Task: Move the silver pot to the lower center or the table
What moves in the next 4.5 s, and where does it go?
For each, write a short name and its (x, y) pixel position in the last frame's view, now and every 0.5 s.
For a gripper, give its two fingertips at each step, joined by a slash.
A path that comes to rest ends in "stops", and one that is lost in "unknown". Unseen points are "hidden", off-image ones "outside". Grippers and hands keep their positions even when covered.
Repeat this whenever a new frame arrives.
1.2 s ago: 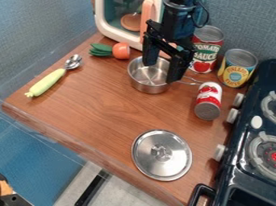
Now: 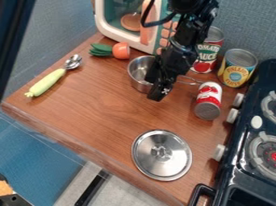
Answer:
silver pot with wire handle: (152, 75) (152, 75) (148, 74) (138, 68) (117, 68) (102, 82) (98, 98) (97, 98) (95, 102) (93, 106)
small red and white can: (208, 101) (208, 101) (205, 100) (201, 99) (202, 100) (203, 100) (199, 98) (202, 99) stops
black robot gripper: (149, 81)/(154, 99) (147, 83)/(149, 98) (145, 85)/(145, 94) (137, 79)/(138, 86) (116, 78)/(117, 85) (100, 95)/(101, 103) (94, 113)/(95, 122) (94, 113)/(95, 124) (90, 111)/(91, 124) (86, 108)/(87, 125)

